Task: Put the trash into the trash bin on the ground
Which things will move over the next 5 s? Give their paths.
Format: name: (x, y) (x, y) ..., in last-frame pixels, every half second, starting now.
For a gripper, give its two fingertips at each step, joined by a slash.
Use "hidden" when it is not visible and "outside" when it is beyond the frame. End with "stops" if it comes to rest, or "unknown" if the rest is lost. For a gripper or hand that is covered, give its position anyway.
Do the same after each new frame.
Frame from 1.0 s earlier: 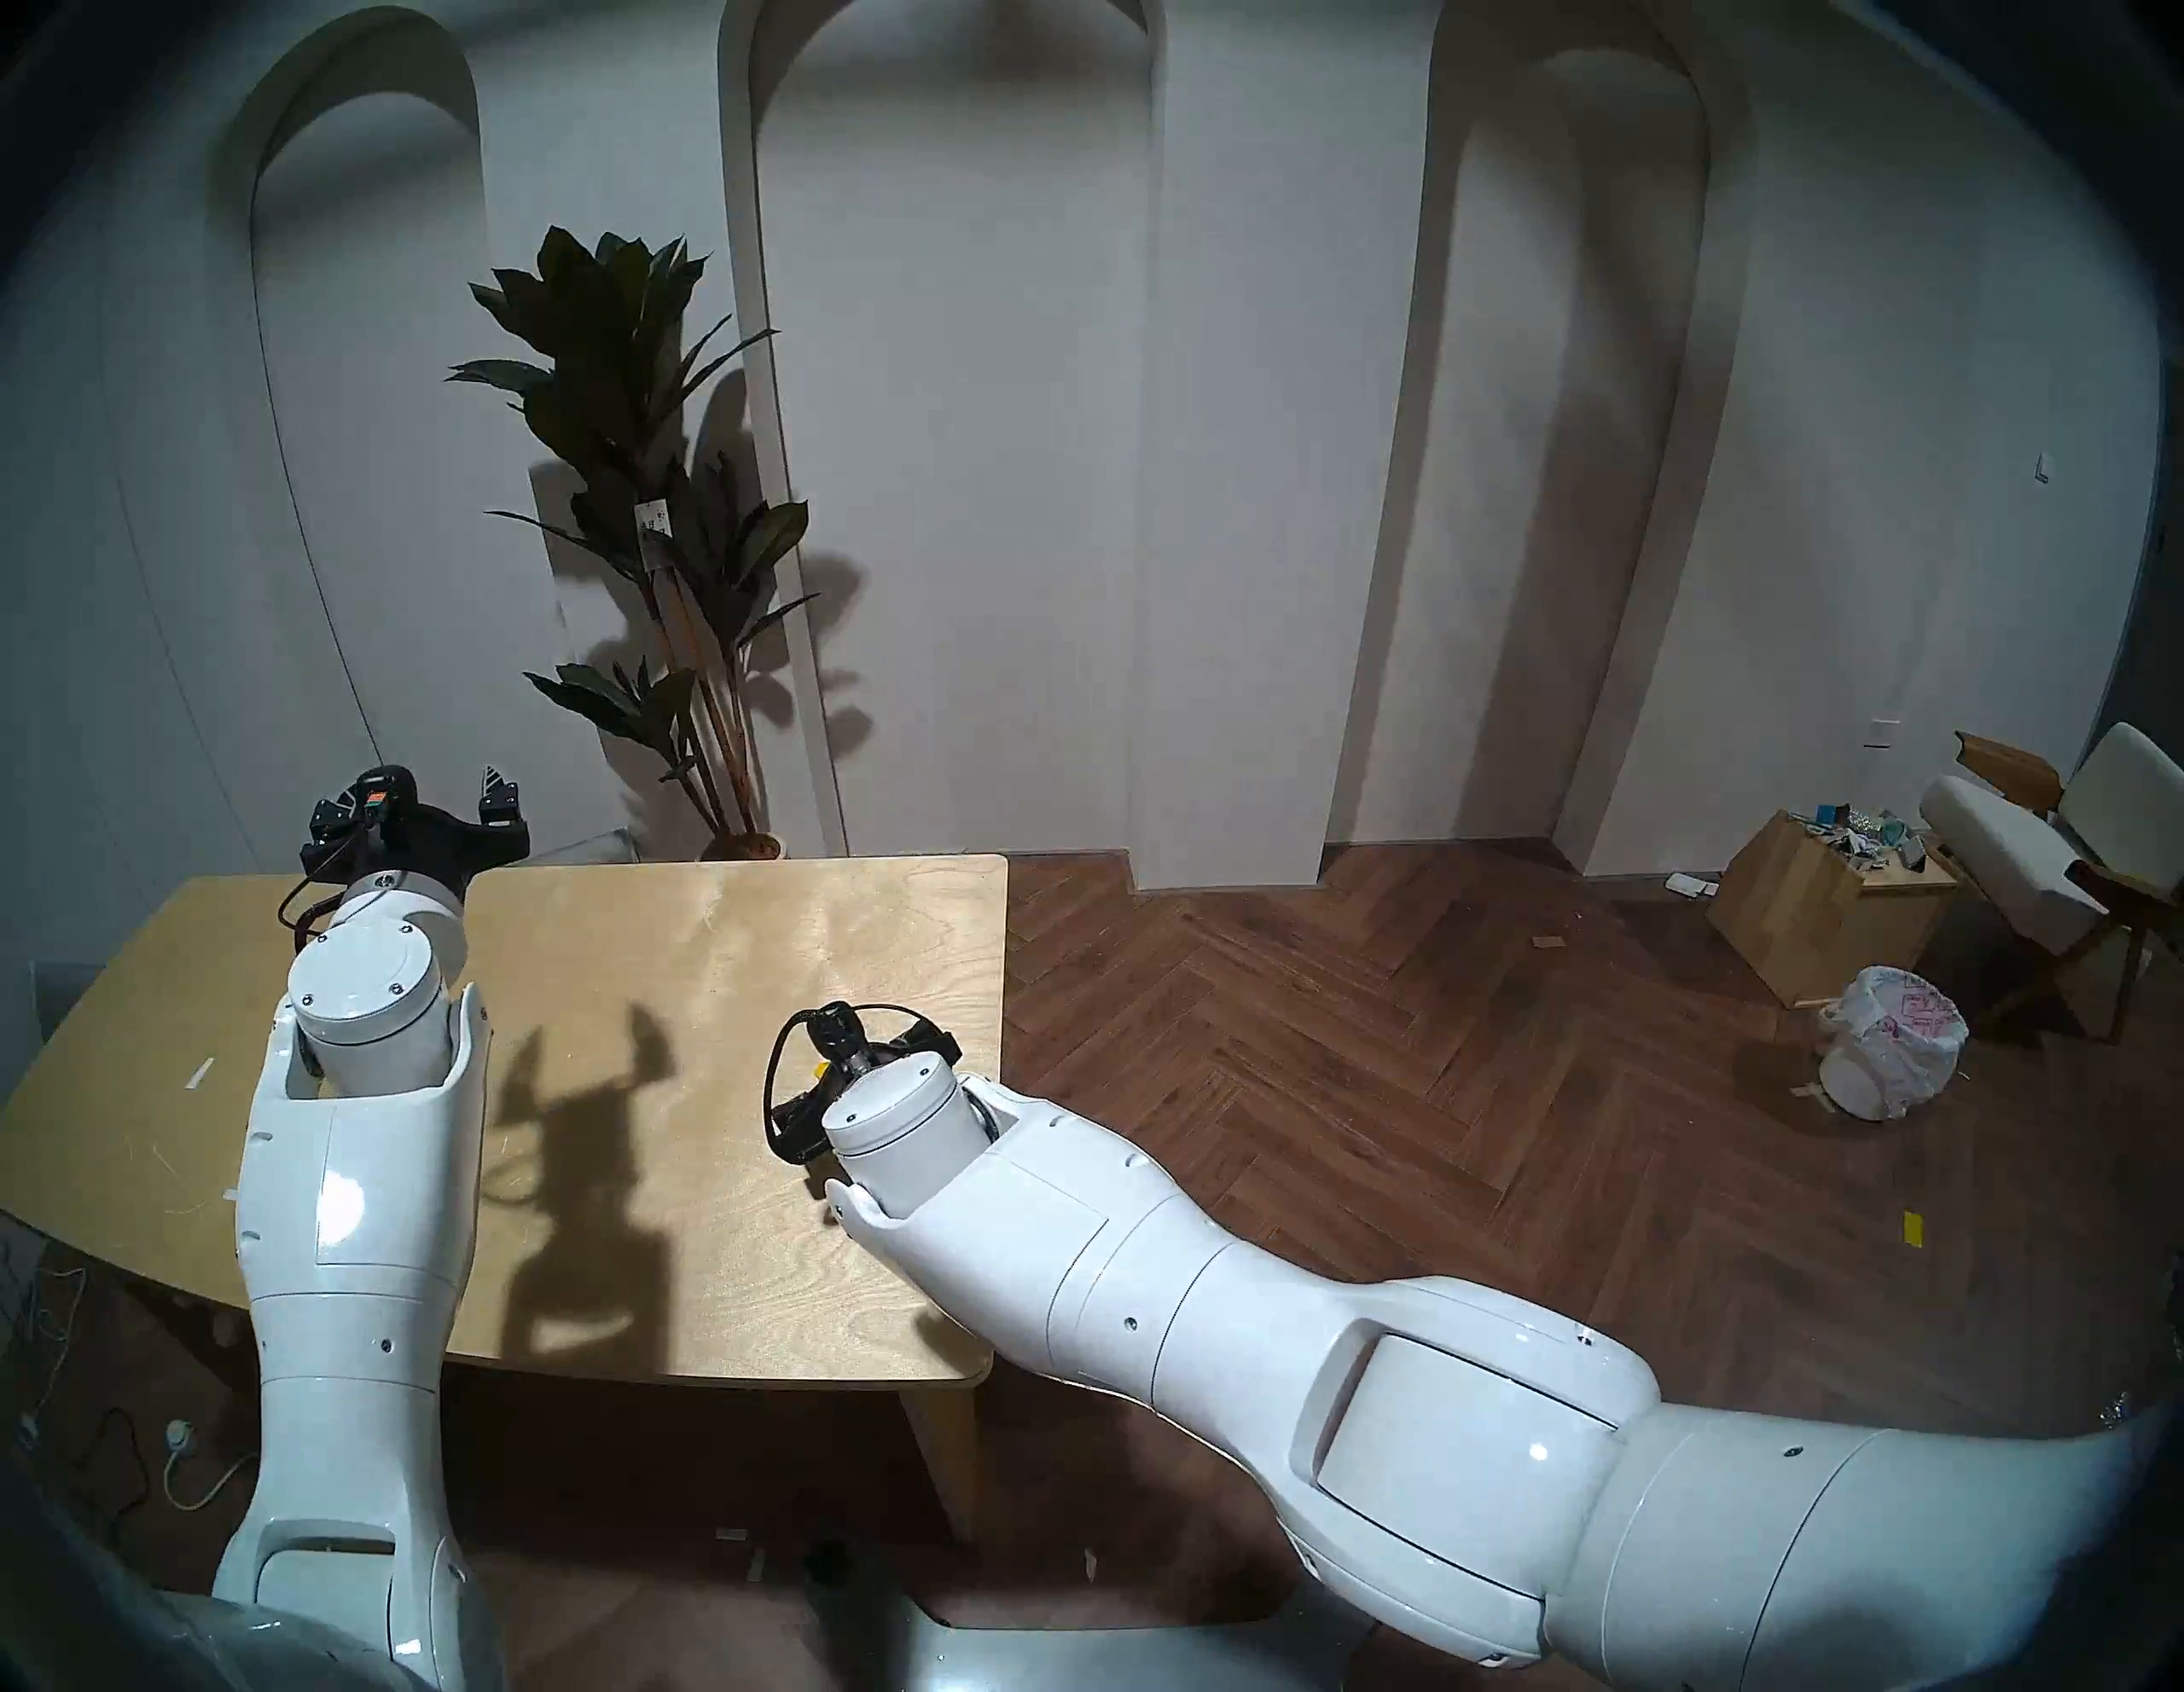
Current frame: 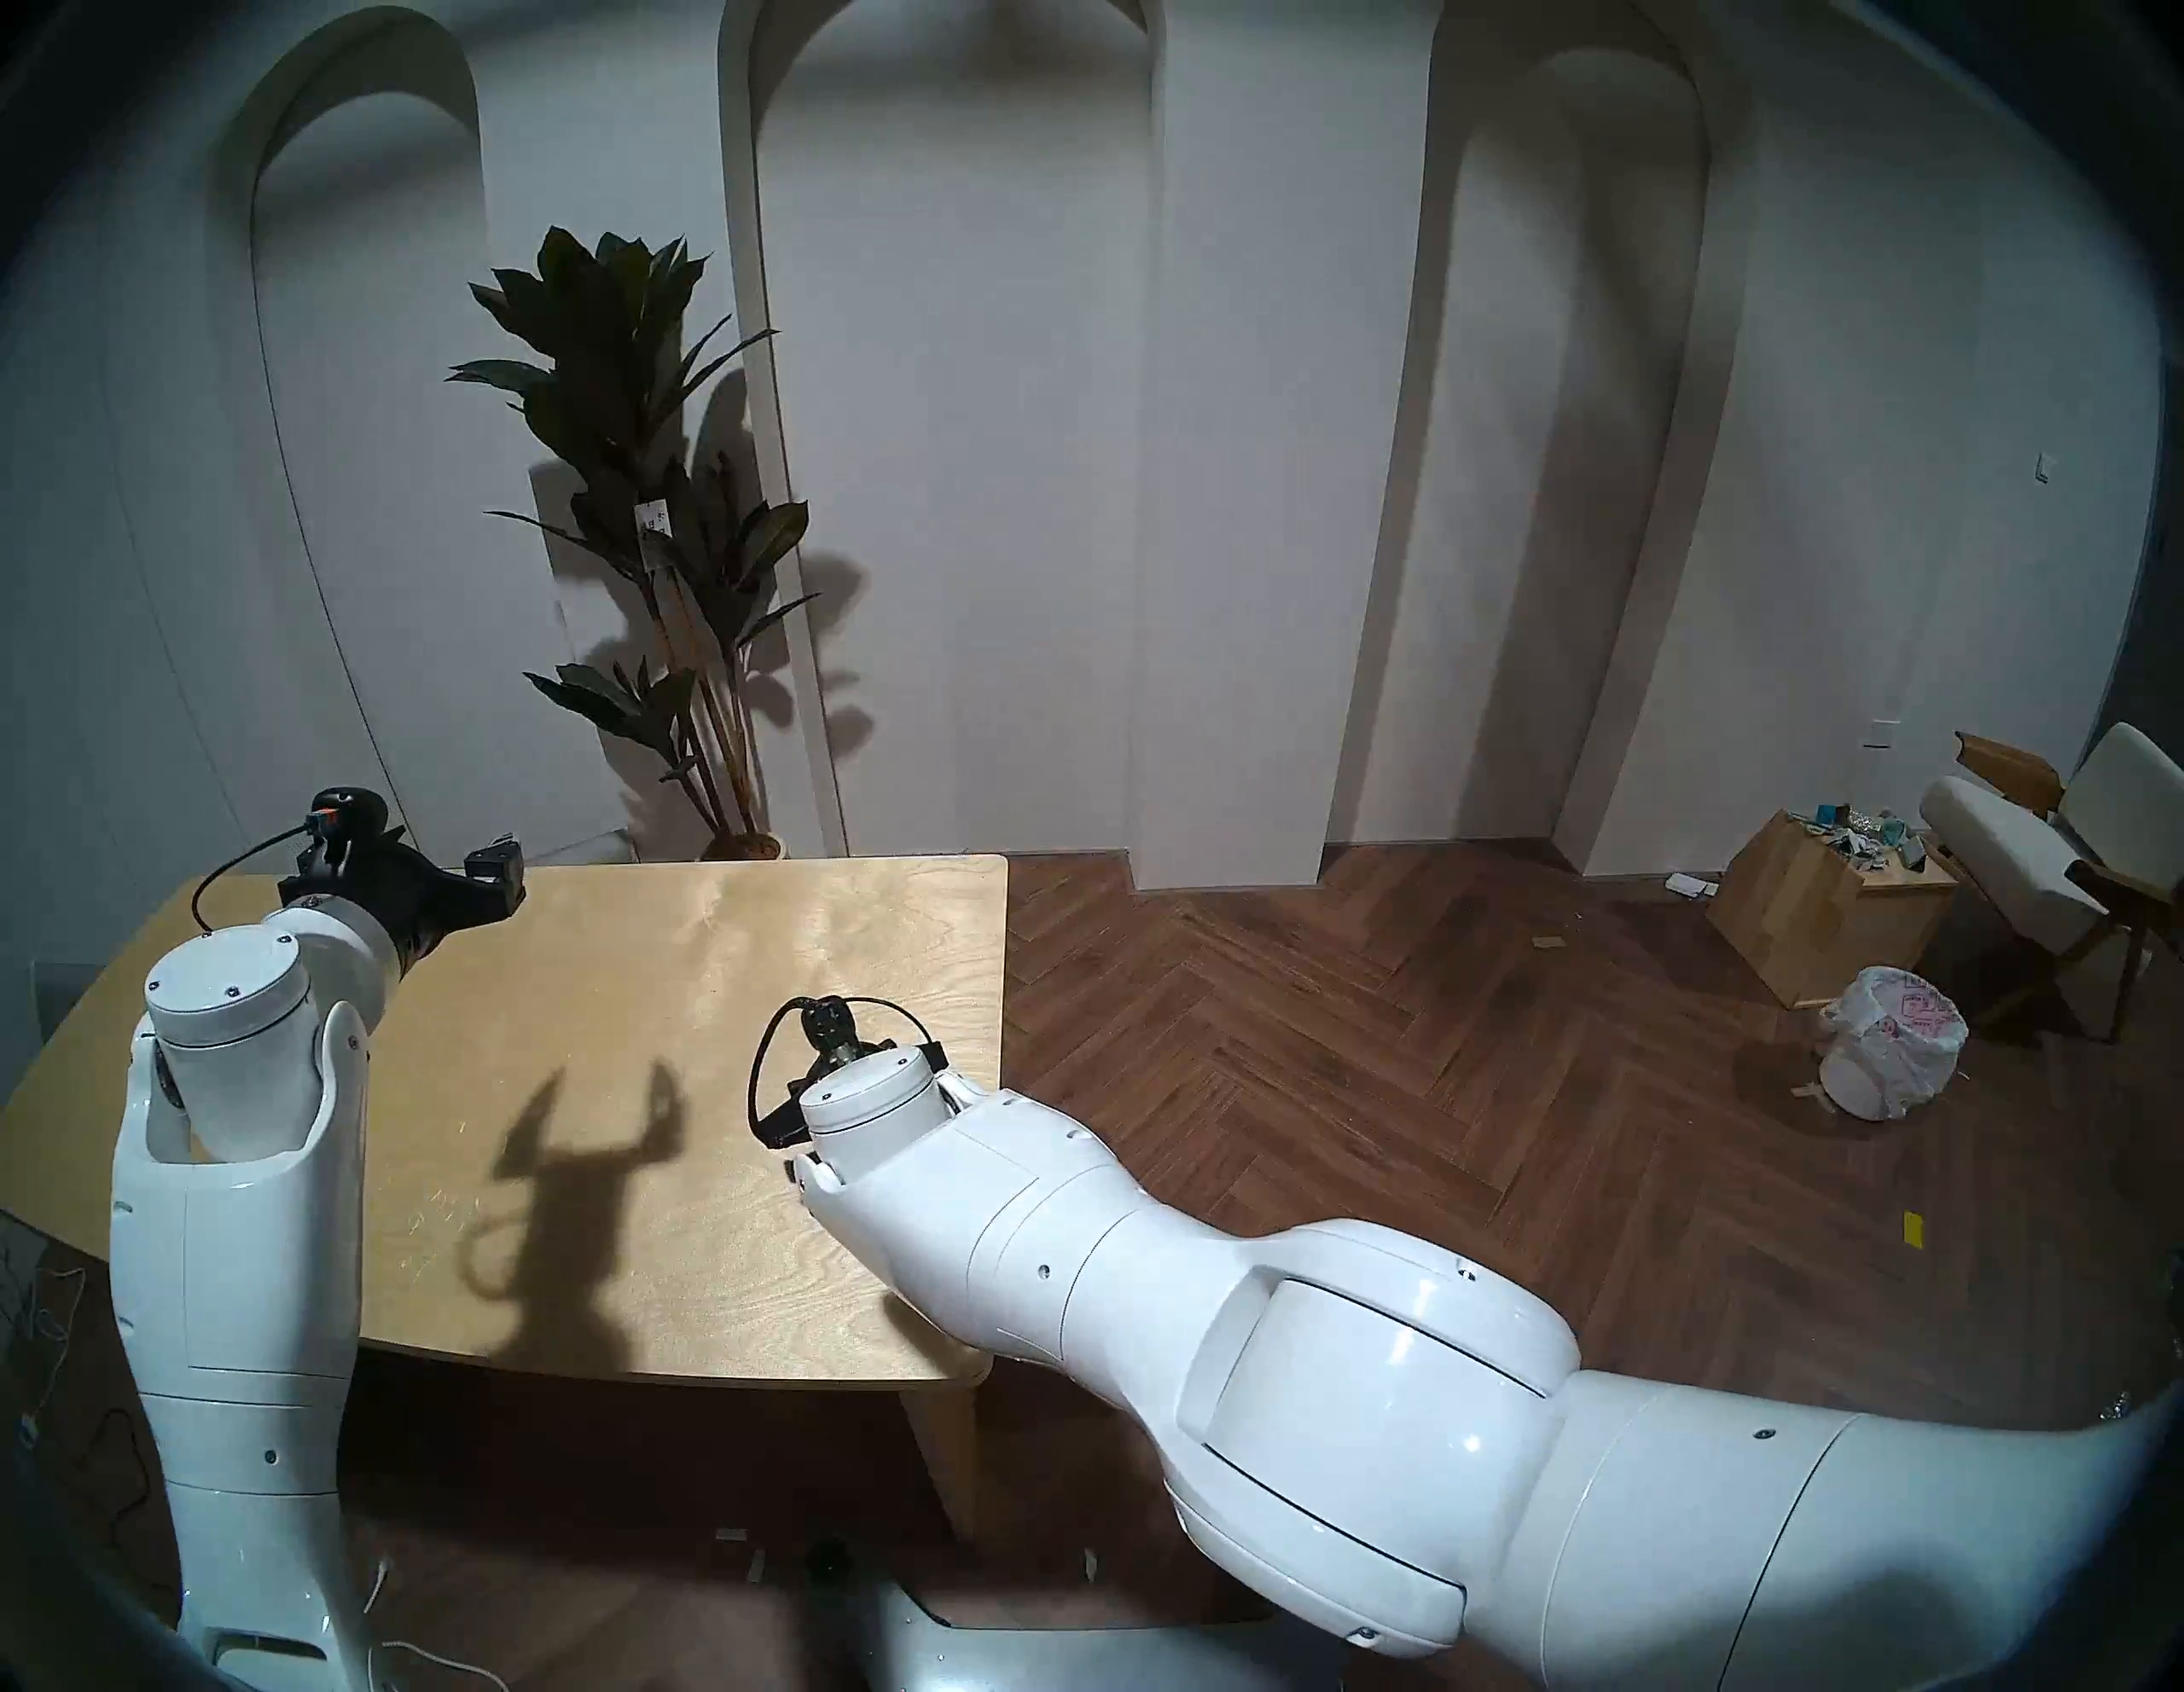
small yellow wrapper: hidden hidden hidden hidden (1158, 944) (1209, 993) (1204, 1004) (1198, 1014) stops
robot's right gripper: (846, 1070)/(801, 1090) (835, 1068)/(818, 1075) (844, 988)/(830, 992) (1015, 924)/(1002, 926) (1141, 932)/(1130, 933) (1216, 1017)/(1207, 1018) (1202, 1030)/(1193, 1031) (1185, 1029)/(1176, 1030) stops

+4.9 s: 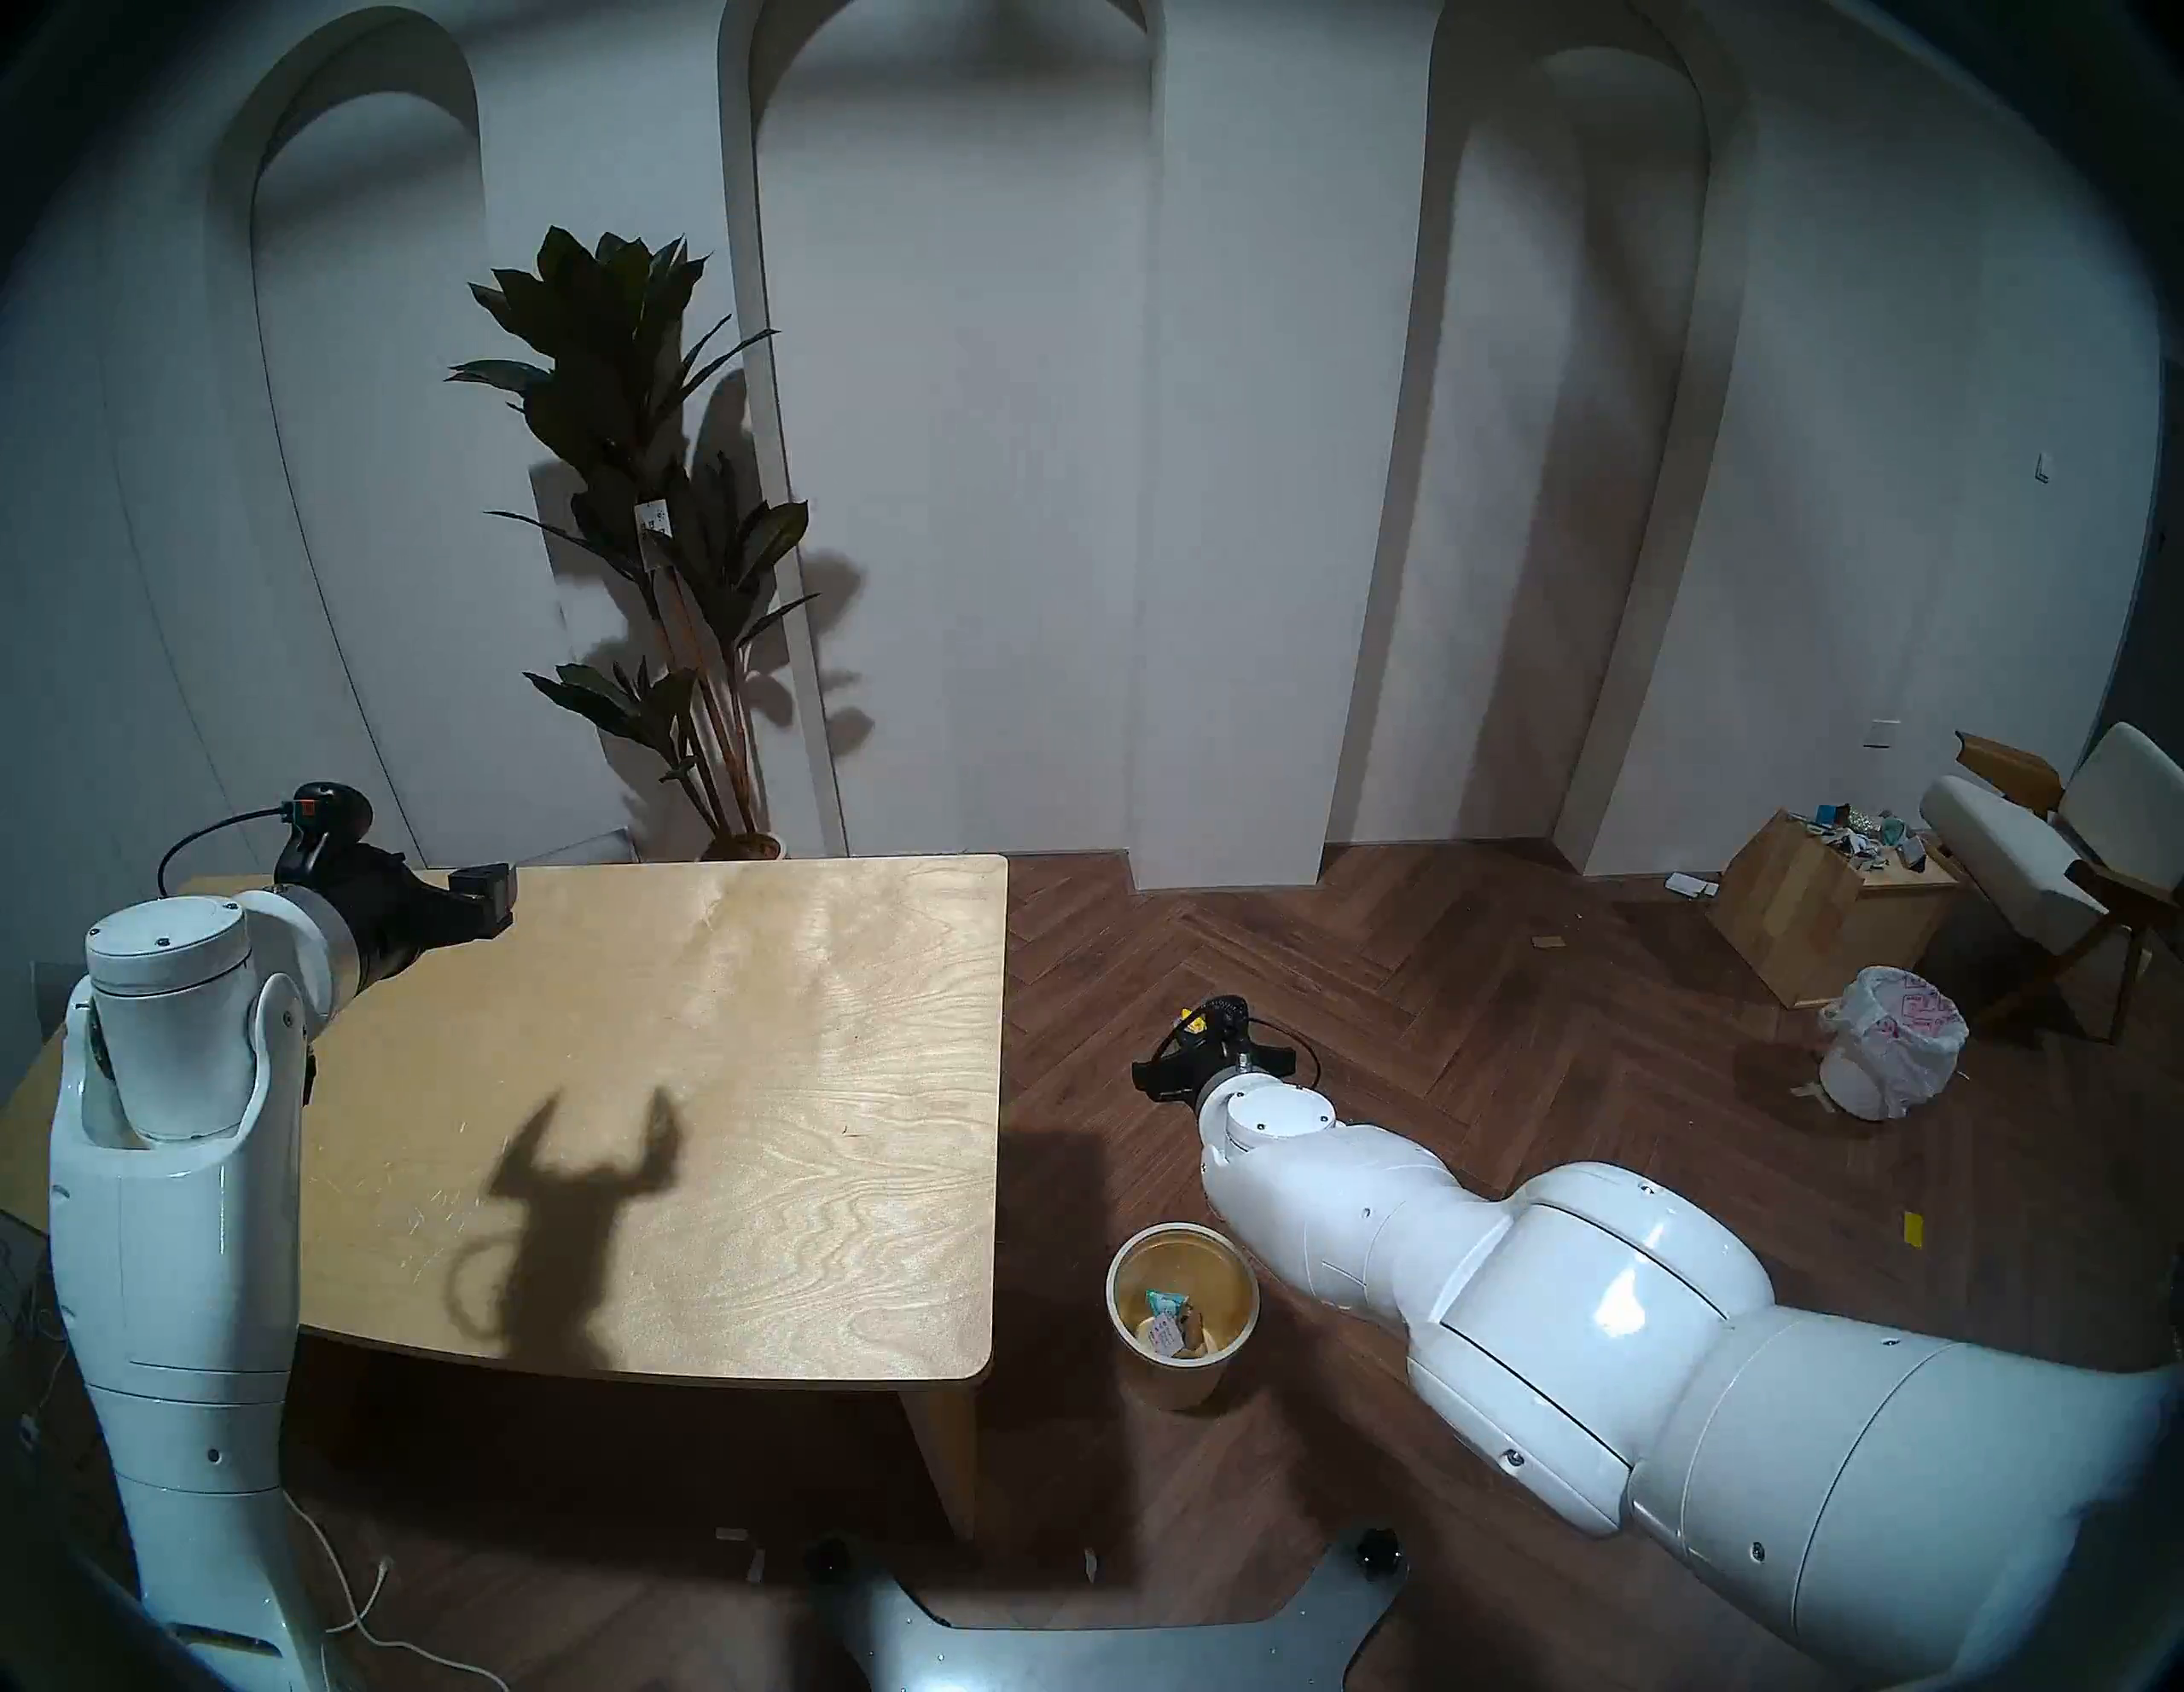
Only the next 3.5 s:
small yellow wrapper: (1194, 1023) (1194, 1025) (1192, 1086) (1180, 1324) stops
robot's left gripper: (382, 867)/(491, 873) (382, 867)/(491, 873) (382, 867)/(491, 873) (382, 867)/(491, 873) (403, 858)/(511, 864) (518, 849)/(621, 856) (594, 861)/(691, 866) (622, 797)/(720, 803)
robot's right gripper: (1176, 1025)/(1168, 1026) (1178, 1026)/(1170, 1027) (1179, 1027)/(1171, 1028) (1219, 1027)/(1144, 1032) (1235, 968)/(1159, 973) (1268, 942)/(1192, 952) (1249, 954)/(1171, 967) (1252, 947)/(1173, 961)

